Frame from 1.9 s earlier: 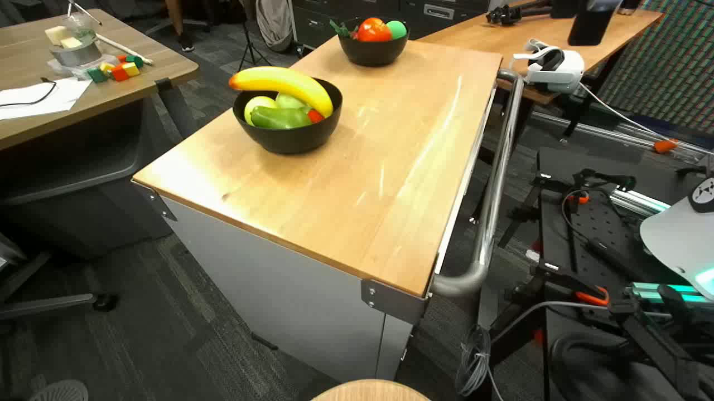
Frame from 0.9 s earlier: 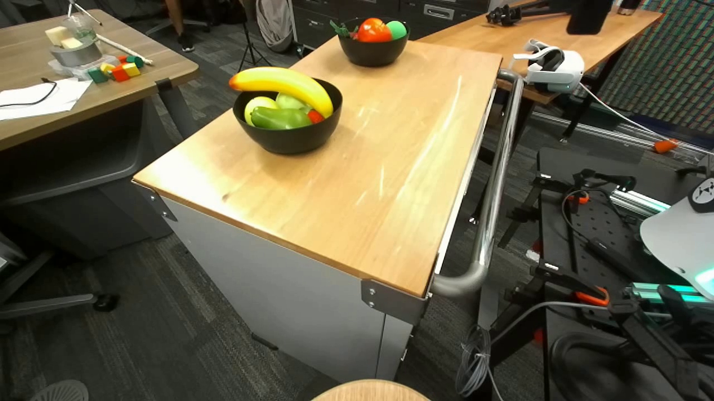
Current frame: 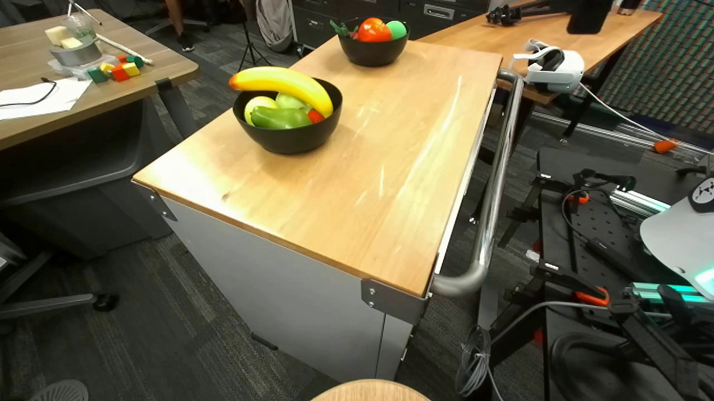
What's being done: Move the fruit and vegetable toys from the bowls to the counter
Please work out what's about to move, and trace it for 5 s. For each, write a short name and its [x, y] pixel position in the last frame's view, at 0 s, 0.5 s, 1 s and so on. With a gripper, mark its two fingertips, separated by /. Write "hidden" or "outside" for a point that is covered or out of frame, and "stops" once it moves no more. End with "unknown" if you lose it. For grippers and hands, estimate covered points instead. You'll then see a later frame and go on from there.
gripper: [558, 9]/[577, 33] [558, 9]/[577, 33] [558, 9]/[577, 33] [558, 9]/[577, 33] [558, 9]/[577, 33] [558, 9]/[577, 33] [558, 9]/[577, 33] [529, 2]/[541, 21] outside/[398, 3] outside outside

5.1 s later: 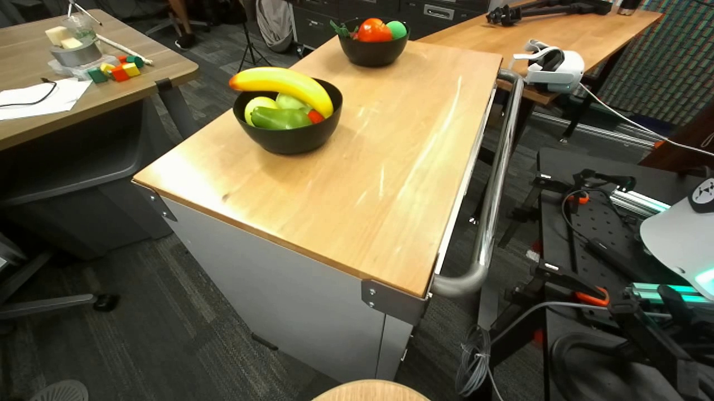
yellow toy banana: [284, 86] [284, 86] [284, 85] [284, 82] [273, 77] [269, 75] [352, 111] [428, 146] [412, 158] [398, 167] [398, 167]
pale green toy cabbage: [293, 105] [293, 105] [293, 105] [294, 105] [301, 106] [308, 107] stops
red toy strawberry: [317, 117] [317, 117] [317, 117] [317, 117] [323, 121] [329, 125] stops
gripper: outside/[291, 3] [320, 14]/[296, 34] [323, 55]/[302, 80] [315, 88]/[307, 101] [310, 88]/[303, 100] [313, 84]/[312, 93] [400, 102]/[409, 109] [447, 139]/[461, 149] [417, 155]/[430, 168] [339, 91]/[353, 122] [312, 37]/[307, 59]

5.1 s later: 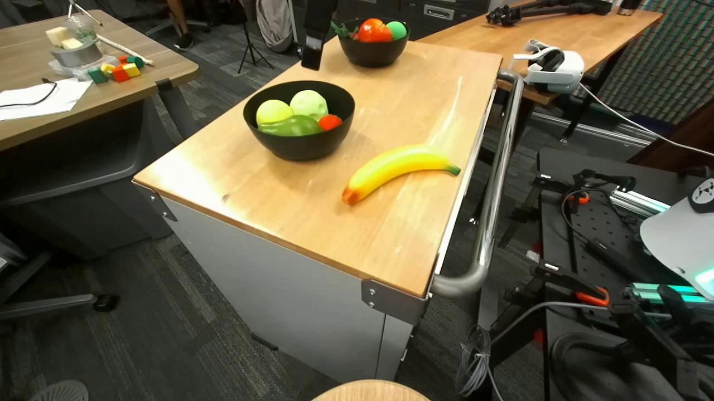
pale green toy cabbage: [308, 107] [308, 107] [320, 105] [325, 105] [327, 105] [328, 107] [329, 100] [328, 67] [327, 34] [327, 36] [326, 61]
yellow toy lemon: [274, 116] [274, 116] [284, 110] [289, 107] [291, 106] [293, 106] [294, 108] [298, 109] [302, 110] [302, 112] [299, 116]
green toy pear: [292, 128] [292, 129] [292, 123] [292, 120] [293, 120] [292, 121] [290, 124] [286, 126] [282, 127] [278, 130] [275, 133]
gripper: [315, 45]/[311, 68] [316, 101]/[311, 130] [307, 104]/[294, 130] [302, 96]/[285, 116] [310, 87]/[292, 104] [328, 96]/[314, 115] [326, 109]/[319, 122] [286, 60]/[279, 69] outside/[299, 5] [340, 53]/[334, 58] [340, 74]/[329, 87]

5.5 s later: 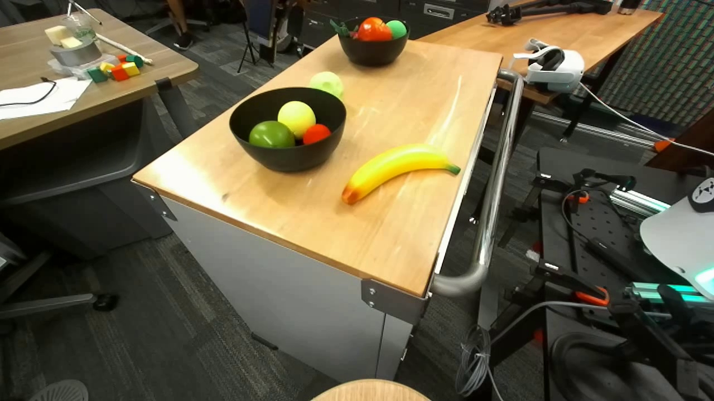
yellow toy lemon: [297, 119] [297, 118] [298, 119] [298, 119] [298, 113] [301, 91] [303, 68] [352, 49] [400, 74] [410, 106] [399, 119]
gripper: [292, 37]/[269, 61] [275, 58]/[258, 79] [291, 96]/[281, 113] [303, 101]/[293, 126] [305, 104]/[301, 126] [295, 102]/[291, 118] [281, 66]/[272, 81] [369, 24]/[364, 37] [407, 59]/[405, 75] [418, 94]/[417, 111] [398, 89]/[395, 116]

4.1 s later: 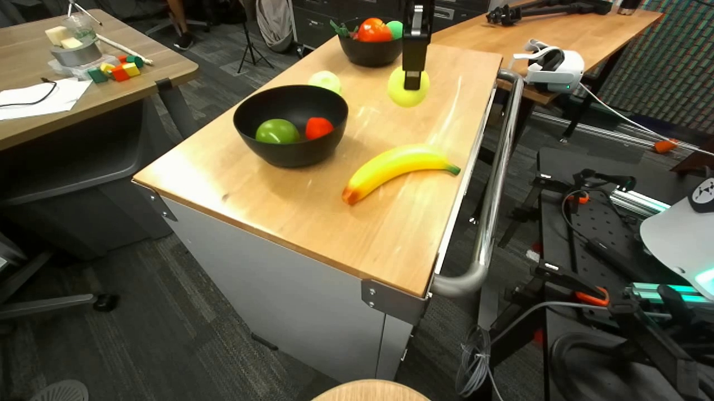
black bowl: [291, 125] [291, 125] [291, 125] [291, 125] [280, 129] [269, 134] stops
yellow toy lemon: [408, 86] [410, 113] [394, 121] [395, 123] [404, 121] [410, 121] [412, 125] stops
red toy strawberry: [319, 129] [319, 129] [319, 129] [319, 129] [310, 132] [299, 135] [299, 135] [300, 134] [299, 133] [290, 110] [300, 82]
green toy pear: [278, 135] [278, 135] [278, 135] [278, 135] [268, 140] [258, 145] stops
gripper: [413, 71]/[412, 88] [415, 99]/[414, 116] [386, 71]/[381, 103] [354, 42]/[341, 74] [337, 101]/[330, 126] [314, 94]/[309, 120] [288, 66]/[290, 96] [285, 106]/[290, 130] [297, 125]/[303, 145] [298, 122]/[302, 138] [278, 19]/[279, 35]

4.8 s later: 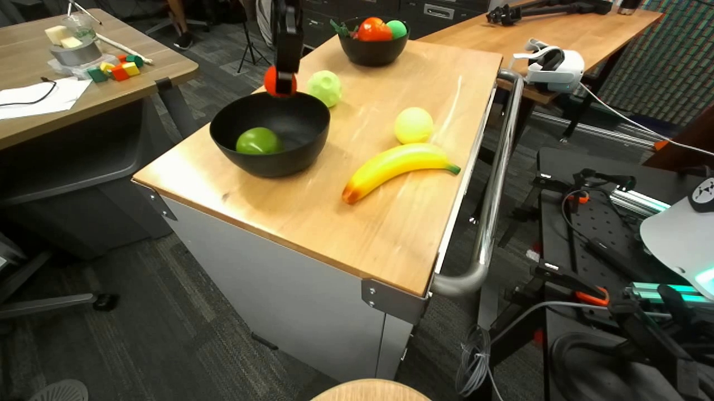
red toy strawberry: [280, 81] [329, 83] [378, 84] [384, 93] [383, 103] stops
gripper: [282, 78]/[284, 95] outside/[330, 7] [384, 70]/[384, 85] [383, 99]/[384, 116] [345, 64]/[352, 98] [275, 62]/[262, 92] [279, 83]/[259, 110] [291, 102]/[265, 127] [288, 124]/[261, 149] [290, 120]/[261, 144] [283, 109]/[254, 135]

